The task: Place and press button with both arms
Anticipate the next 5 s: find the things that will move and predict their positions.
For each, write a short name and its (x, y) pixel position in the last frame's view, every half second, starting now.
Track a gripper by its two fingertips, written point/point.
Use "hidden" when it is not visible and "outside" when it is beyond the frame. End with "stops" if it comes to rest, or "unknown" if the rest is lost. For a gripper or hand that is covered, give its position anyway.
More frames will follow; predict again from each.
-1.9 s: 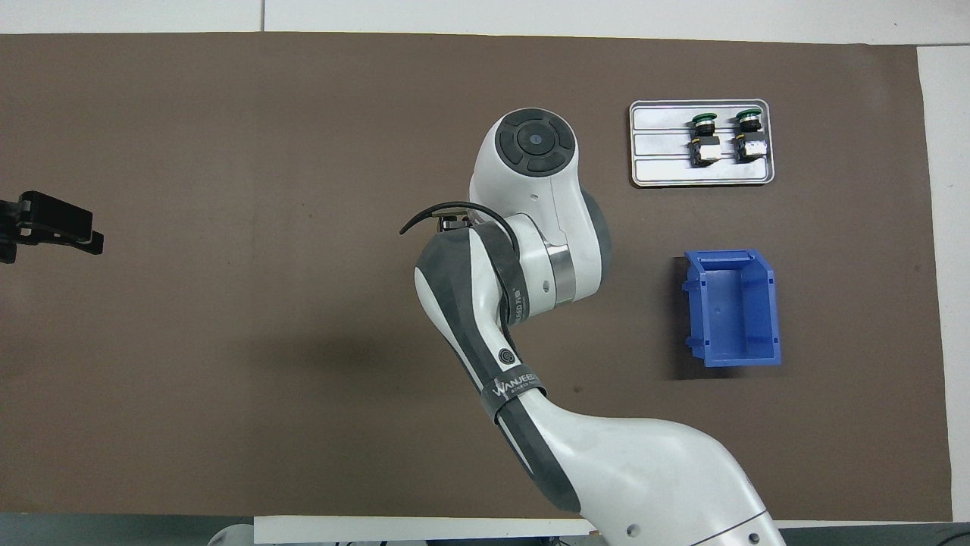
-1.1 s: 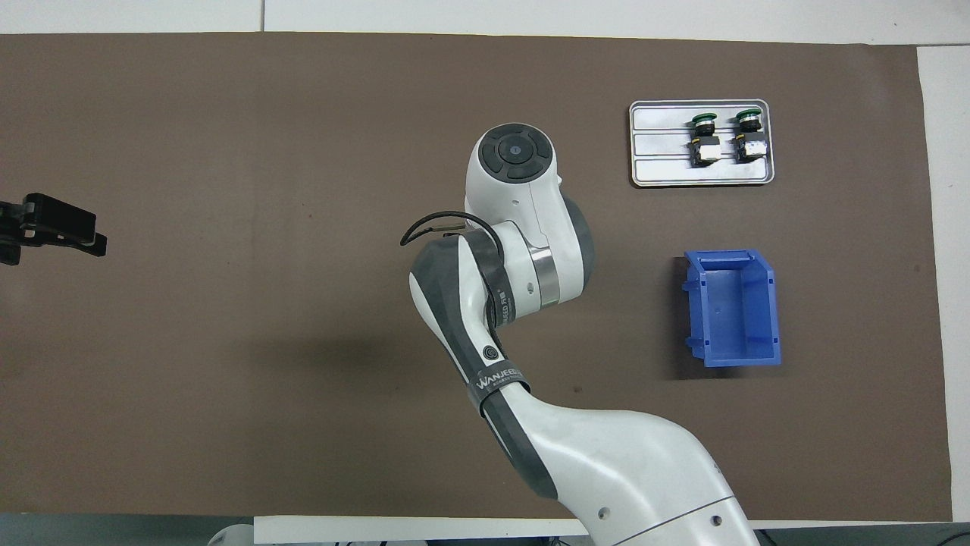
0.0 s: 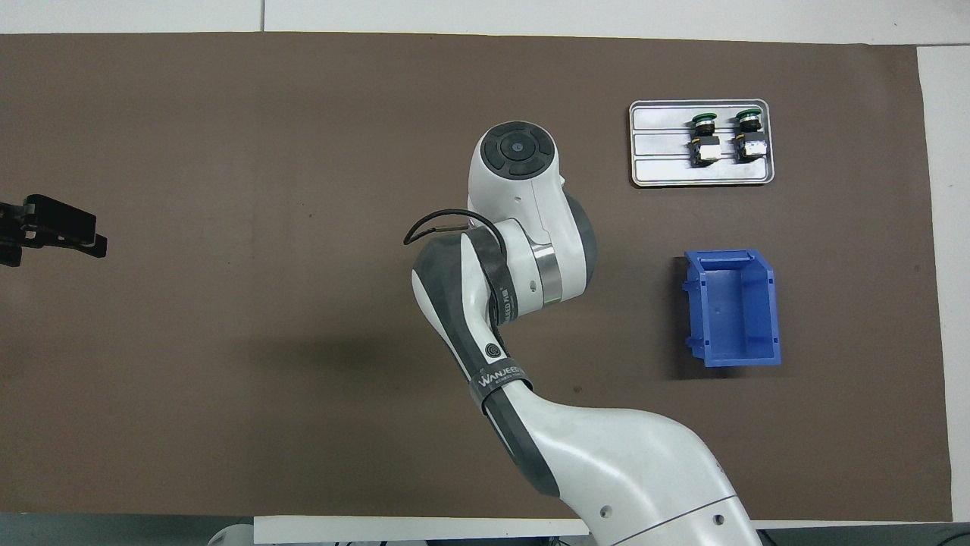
green push button: hidden hidden hidden (793, 281) (786, 284) (771, 291) (768, 305) (758, 306) (751, 305) (745, 301) (733, 301)
robot's right gripper: (504, 263)/(482, 265) (545, 240)/(522, 241) (662, 242)/(634, 241) (786, 267)/(756, 266) (807, 286)/(778, 286) (775, 288)/(749, 291) (779, 301)/(755, 304) (762, 300)/(738, 304) (760, 301)/(738, 304) (757, 293)/(734, 297) (736, 293)/(714, 297)

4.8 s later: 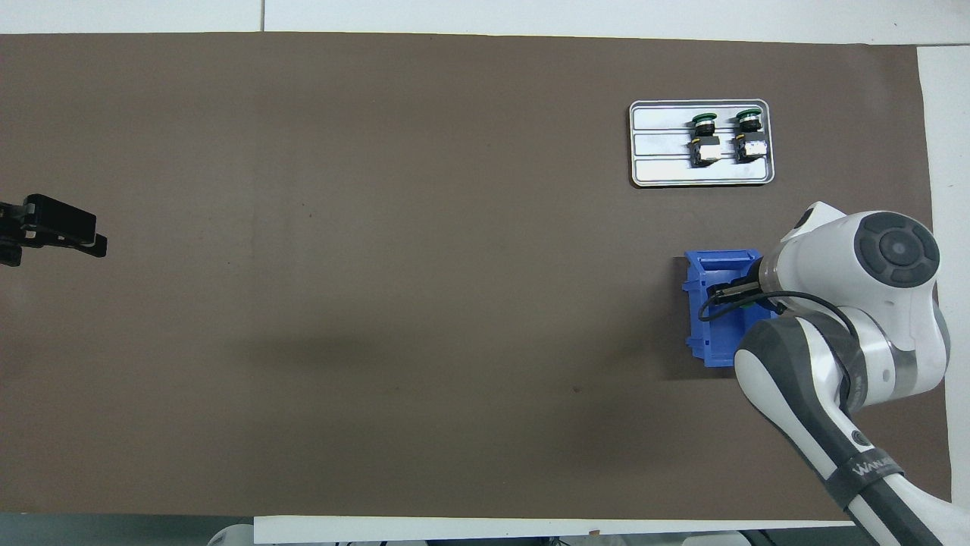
robot's right gripper: (746, 292)/(724, 296) (729, 294)/(708, 299) (733, 298)/(711, 303) (752, 297)/(707, 306) (756, 295)/(707, 304) (775, 295)/(724, 304) (848, 267)/(786, 275) (928, 260)/(853, 261) outside/(898, 260) outside/(924, 244) outside/(926, 243)

